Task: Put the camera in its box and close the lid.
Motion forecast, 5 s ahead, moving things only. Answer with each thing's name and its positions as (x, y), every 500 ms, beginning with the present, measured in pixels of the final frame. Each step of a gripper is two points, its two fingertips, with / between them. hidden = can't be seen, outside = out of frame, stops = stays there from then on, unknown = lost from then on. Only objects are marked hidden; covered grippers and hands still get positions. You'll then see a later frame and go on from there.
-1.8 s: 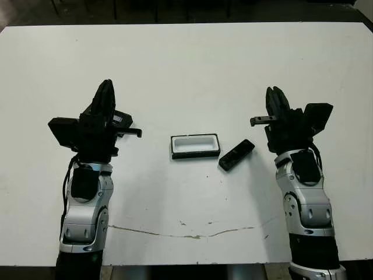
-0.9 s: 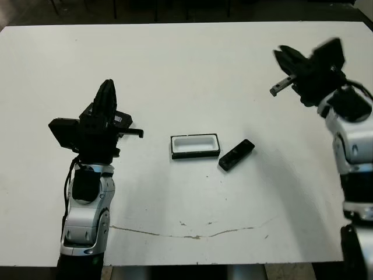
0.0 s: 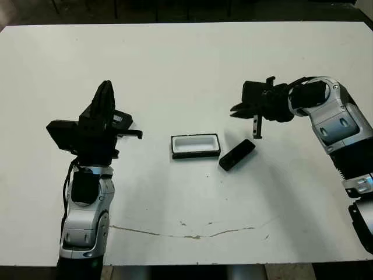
small black camera: (237, 155) (237, 155) (238, 157) (240, 163) (239, 169) stops
left gripper: (105, 81)/(110, 81) (106, 83)/(110, 82) (107, 84)/(111, 84) (108, 86)/(112, 85) (107, 86)/(112, 86) (107, 86)/(112, 86) (105, 86)/(110, 86) (103, 89)/(108, 88) (104, 89)/(109, 89) stops
right gripper: (230, 116)/(230, 110) (231, 130)/(231, 126) (235, 143)/(234, 138) (241, 154)/(241, 149) (247, 164)/(246, 159) (256, 146)/(256, 141) (255, 118)/(256, 113) (249, 142)/(255, 130) (242, 160)/(254, 131) (239, 175)/(252, 139) (235, 187)/(249, 147)

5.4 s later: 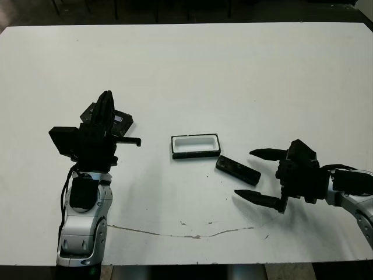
small black camera: (238, 170) (238, 170) (239, 170) (243, 169) (240, 150) (223, 136) (209, 137) (202, 135) (197, 136) (195, 140) (195, 143)
right gripper: (234, 191)/(249, 153) (237, 184)/(252, 155) (235, 176)/(240, 159) (242, 175)/(244, 162) (242, 156)/(242, 142) (225, 141)/(224, 128) (209, 141)/(207, 129) (202, 138)/(199, 126) (198, 138)/(195, 127) (196, 142)/(194, 130) (195, 144)/(193, 135)

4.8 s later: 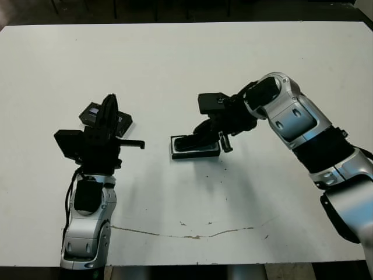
left gripper: (110, 94)/(114, 94) (110, 96)/(115, 96) (102, 94)/(107, 93) (94, 91)/(99, 90) (77, 78)/(83, 78) (87, 28)/(95, 31) (96, 41)/(102, 44) (104, 71)/(106, 74) (111, 101)/(110, 104) (115, 110)/(113, 113) (122, 121)/(121, 124)
right gripper: (195, 143)/(193, 132) (195, 145)/(194, 141) (217, 112)/(218, 106) (238, 78)/(242, 72) (257, 93)/(262, 89) (261, 102)/(266, 98) (261, 104)/(267, 100) (261, 105)/(267, 101) (262, 106)/(268, 103) (261, 111)/(266, 108) (261, 114)/(266, 111)

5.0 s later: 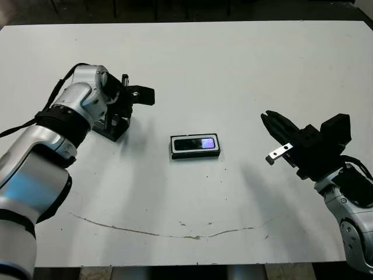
black box lid: (105, 123) (97, 129) (89, 132) (83, 133) stops
left gripper: (122, 121)/(121, 124) (119, 129)/(117, 132) (110, 136)/(108, 139) (104, 141)/(102, 144) (132, 108)/(134, 111) (94, 83)/(102, 84) (59, 84)/(89, 86) (56, 96)/(91, 97) (58, 110)/(94, 110) (61, 122)/(96, 121) (61, 130)/(96, 127)

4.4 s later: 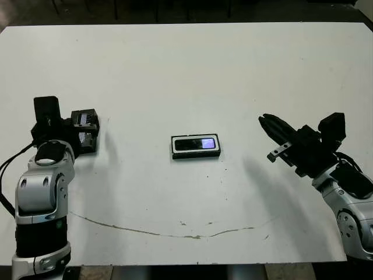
black box lid: (82, 132) (81, 132) (80, 132) (74, 133) (73, 134) (80, 113) (105, 92) (138, 105) (159, 119) (170, 129) (177, 135)
left gripper: (61, 121)/(96, 120) (61, 128)/(96, 126) (62, 136)/(96, 132) (58, 137)/(90, 133) (57, 137)/(88, 134) (63, 118)/(97, 116) (85, 94)/(120, 103) (124, 100)/(145, 120) (149, 111)/(162, 135) (159, 121)/(171, 144) (166, 126)/(177, 150)
right gripper: (259, 117)/(263, 114) (259, 118)/(264, 115) (259, 119)/(264, 115) (260, 121)/(264, 117) (260, 122)/(265, 118) (260, 121)/(264, 118) (260, 120)/(265, 117) (265, 118)/(271, 115) (268, 117)/(273, 113) (270, 116)/(275, 113) (273, 116)/(279, 113)

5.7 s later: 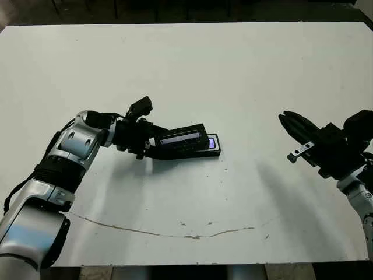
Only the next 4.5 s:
black box lid: (182, 139) (189, 140) (194, 142) (199, 143) (199, 144) (196, 145) stops
left gripper: (172, 131)/(182, 155) (178, 133)/(187, 159) (183, 133)/(190, 159) (189, 132)/(194, 160) (193, 132)/(196, 162) (193, 133)/(195, 167) (167, 130)/(170, 166) (124, 118)/(133, 153) (126, 103)/(142, 127) (153, 94)/(169, 104)
right gripper: (279, 115)/(284, 112) (277, 116)/(282, 113) (279, 115)/(284, 112) (281, 115)/(286, 111) (282, 115)/(287, 111) (280, 115)/(285, 112) (278, 115)/(283, 112) (275, 116)/(280, 112) (270, 115)/(276, 112) (269, 114)/(274, 111)

